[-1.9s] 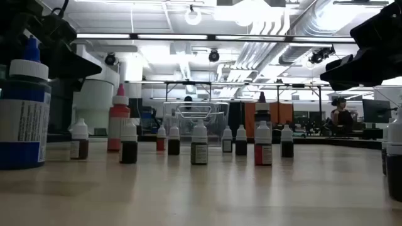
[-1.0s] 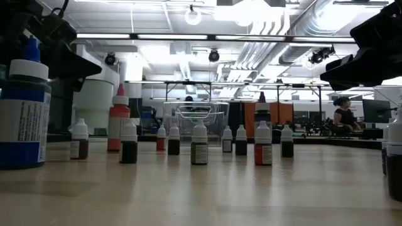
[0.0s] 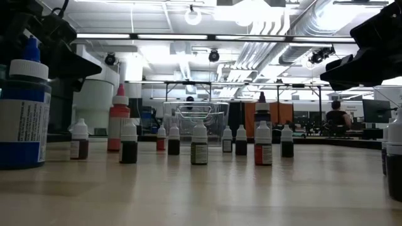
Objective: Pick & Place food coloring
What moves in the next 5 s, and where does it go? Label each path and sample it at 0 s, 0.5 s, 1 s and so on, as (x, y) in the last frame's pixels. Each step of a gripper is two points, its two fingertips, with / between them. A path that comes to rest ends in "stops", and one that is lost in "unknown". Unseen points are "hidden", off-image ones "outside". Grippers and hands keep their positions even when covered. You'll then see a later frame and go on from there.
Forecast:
robot's right gripper: (321, 80)/(321, 80) (321, 80)/(321, 80) (319, 74)/(319, 74) (317, 57)/(317, 57) (320, 23)/(320, 23) (312, 5)/(312, 5) outside (323, 2)/(323, 2) (360, 1)/(360, 1) outside outside/(359, 93)

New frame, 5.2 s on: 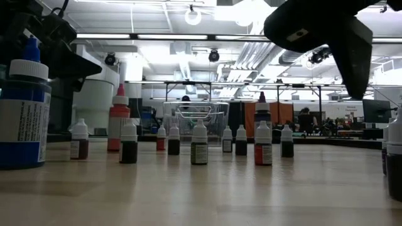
small dark food coloring bottle: (401, 154) (401, 154) (401, 154) (401, 154) (401, 155) (401, 149) (361, 83) (270, 32) (188, 40) (188, 74) (190, 115)
robot's right gripper: outside/(363, 95) outside/(359, 127) outside/(365, 141) outside/(388, 140) outside outside (378, 73)/(352, 82) outside (180, 33)/(182, 35) (185, 76)/(187, 77) (187, 110)/(190, 111)

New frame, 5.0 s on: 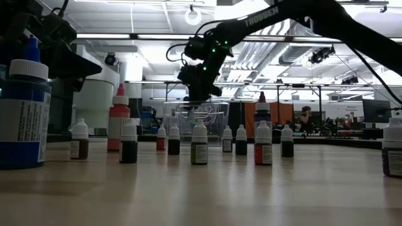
small dark food coloring bottle: (190, 115) (189, 126) (188, 133) (187, 134) stops
robot's right gripper: (187, 110)/(190, 111) (185, 122)/(188, 123) (185, 126)/(188, 127) (185, 131)/(188, 131) (183, 130)/(189, 132) (182, 114)/(189, 115) (196, 70)/(199, 74) (214, 42)/(215, 49) (255, 35)/(266, 42) (324, 63)/(349, 68) (366, 96)/(396, 100)

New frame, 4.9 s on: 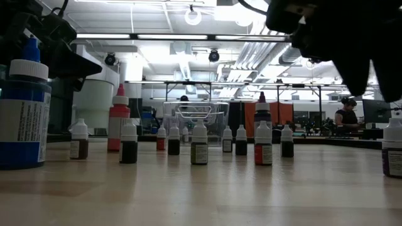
robot's right gripper: (361, 95)/(391, 100) (377, 112)/outside (374, 117)/outside (373, 110)/outside (356, 115)/(398, 117) (356, 100)/(394, 102) (387, 71)/outside (391, 110)/outside (373, 135)/outside (369, 140)/outside (385, 142)/outside

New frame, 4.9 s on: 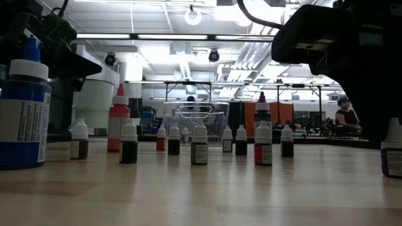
small purple food coloring bottle: (394, 148) (396, 148) (389, 128) (297, 14) (248, 27) (213, 60) (205, 103) (202, 119) (202, 122) (200, 127) hidden
robot's right gripper: (379, 141)/outside (392, 142)/outside (382, 119)/(393, 120) (295, 10)/(301, 12) (232, 9)/(235, 11) (216, 59)/(218, 59) (203, 104)/(205, 104) (198, 114)/(199, 114) (200, 117)/(200, 117) (200, 120)/(202, 121) (194, 130)/(197, 131)

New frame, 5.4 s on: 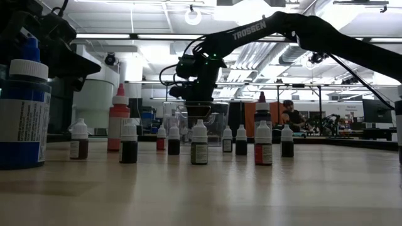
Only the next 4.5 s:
robot's right gripper: (189, 129)/(193, 130) (184, 127)/(188, 128) (185, 116)/(189, 117) (193, 79)/(196, 80) (224, 40)/(228, 43) (277, 51)/(281, 55) (303, 104)/(301, 107) (298, 108)/(295, 112) (310, 102)/(308, 106) (305, 115)/(297, 121)

